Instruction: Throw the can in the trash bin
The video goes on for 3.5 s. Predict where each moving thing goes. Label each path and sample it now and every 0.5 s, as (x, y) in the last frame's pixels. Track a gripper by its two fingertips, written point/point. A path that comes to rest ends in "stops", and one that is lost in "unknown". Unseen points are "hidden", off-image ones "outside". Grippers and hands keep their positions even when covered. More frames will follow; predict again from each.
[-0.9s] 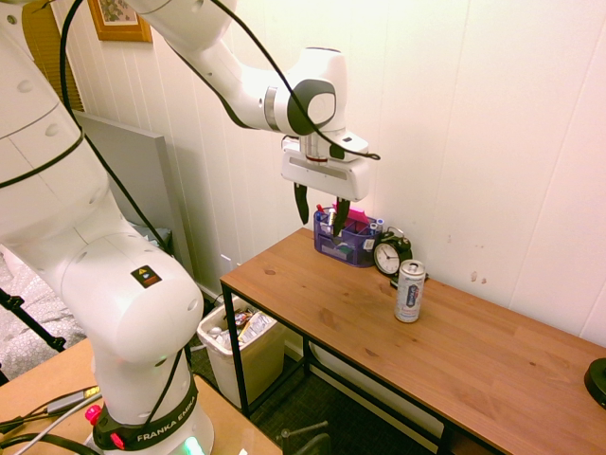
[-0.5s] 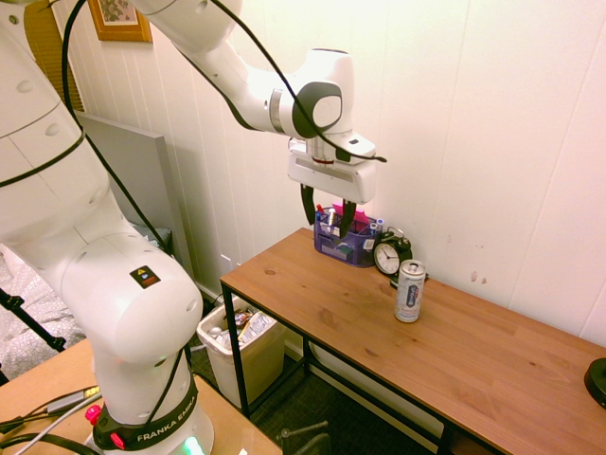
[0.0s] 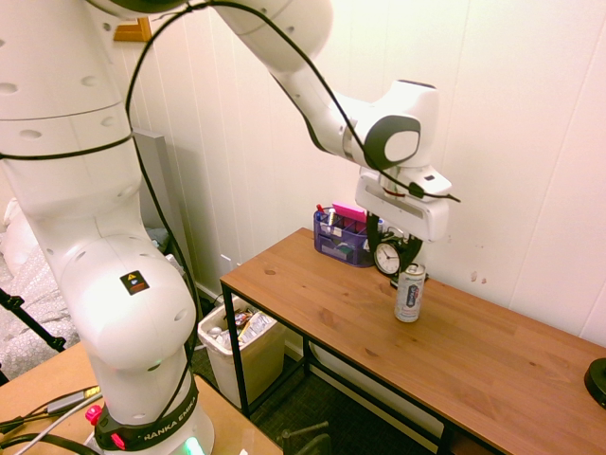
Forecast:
silver drink can: (409, 291) (409, 291) (409, 291) (407, 287) (349, 221) (307, 220) (265, 219) (225, 218)
robot gripper: (372, 254)/(401, 271) (393, 269)/(419, 288) (397, 269)/(421, 287) (399, 267)/(421, 283) (341, 201)/(362, 212) (299, 202)/(319, 212) (258, 202)/(276, 211) (219, 203)/(237, 210)

